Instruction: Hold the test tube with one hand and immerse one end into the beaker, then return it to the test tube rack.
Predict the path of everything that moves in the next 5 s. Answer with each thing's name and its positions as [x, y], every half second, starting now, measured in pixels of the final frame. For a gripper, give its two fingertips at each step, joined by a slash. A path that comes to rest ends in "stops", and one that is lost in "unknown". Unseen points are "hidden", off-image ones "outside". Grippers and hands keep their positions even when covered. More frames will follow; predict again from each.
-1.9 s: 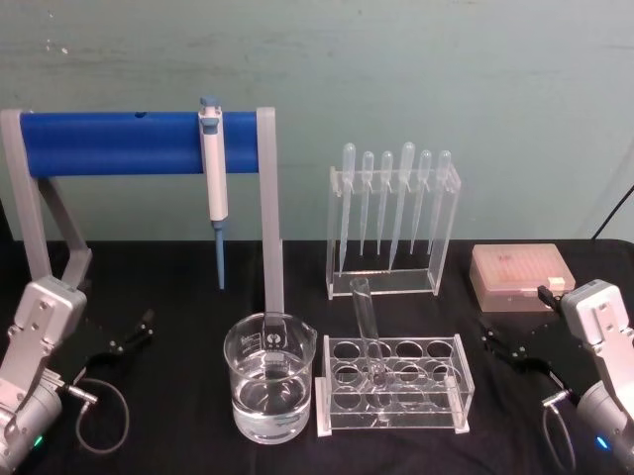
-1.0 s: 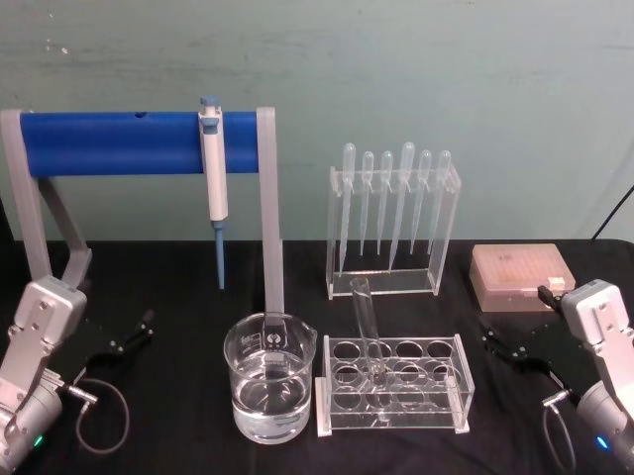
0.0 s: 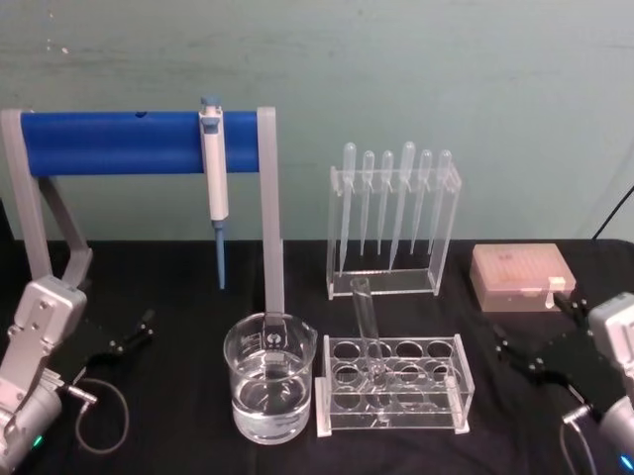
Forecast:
glass test tube: [371, 349] [371, 349] [371, 349] [371, 349] [373, 349] [382, 325] [391, 292] [395, 263] stops
robot's right gripper: [496, 328]/[553, 296] [456, 372]/[502, 323] [376, 352]/[416, 303] [341, 336]/[378, 293] [345, 325]/[366, 301] [355, 308]/[365, 298] [374, 261]/[384, 251] [376, 229]/[387, 218] stops

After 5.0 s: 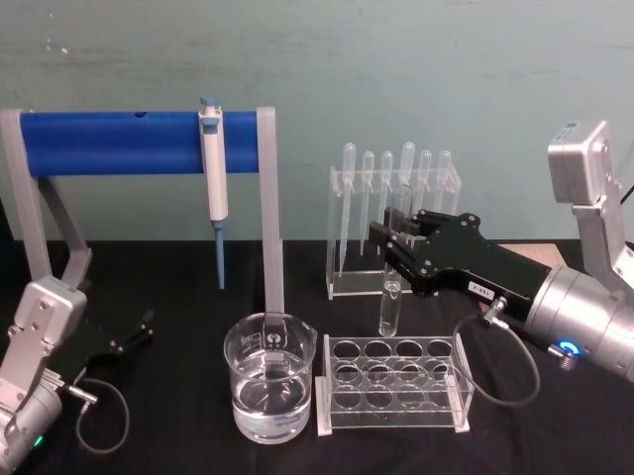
glass test tube: [395, 260] [395, 260] [395, 260] [395, 259] [394, 258] [329, 249] [291, 270] [278, 299] [274, 319] [272, 328] [270, 334]
robot's right gripper: [375, 231]/[387, 220] [375, 231]/[387, 220] [375, 231]/[387, 220] [375, 231]/[387, 220] [374, 229]/[386, 218] [305, 216]/[316, 203] [262, 238]/[274, 226] [255, 271]/[266, 259] [252, 293]/[262, 280] [253, 299]/[264, 287] [248, 307]/[259, 295]

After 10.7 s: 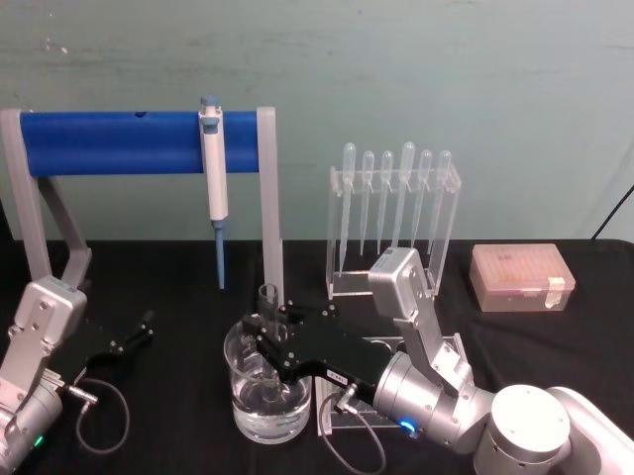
glass test tube: [270, 345] [270, 345] [270, 345] [270, 345] [270, 345] [269, 340] [268, 303] [293, 224] [362, 225] [386, 244] [386, 253]
robot's right gripper: [249, 321]/[260, 310] [249, 321]/[260, 310] [249, 321]/[260, 310] [249, 321]/[260, 310] [249, 321]/[260, 310] [249, 321]/[260, 310] [243, 277]/[254, 265] [265, 184]/[278, 173] [355, 188]/[369, 178] [364, 214]/[378, 204] [363, 213]/[376, 203]

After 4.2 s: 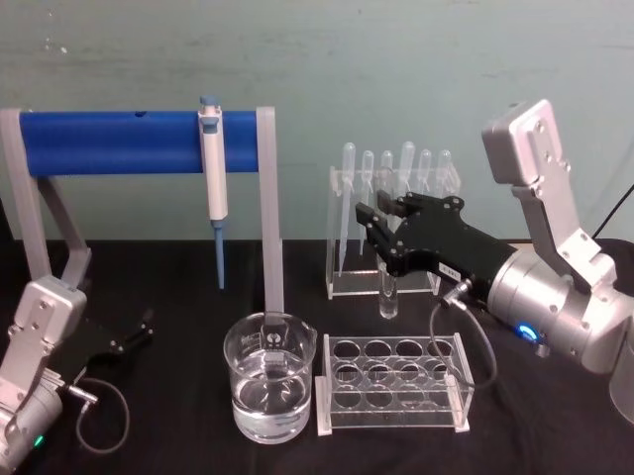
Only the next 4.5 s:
glass test tube: [386, 243] [386, 244] [387, 262] [386, 289] [383, 306] [380, 324] [376, 341] [371, 350] stops
robot's right gripper: [363, 212]/[377, 202] [363, 214]/[377, 204] [364, 220]/[378, 210] [367, 259]/[380, 250] [364, 271]/[377, 263] [365, 288]/[378, 280] [355, 313]/[367, 304] [341, 324]/[365, 303] [447, 267]/[510, 247] [518, 309]/[588, 292]

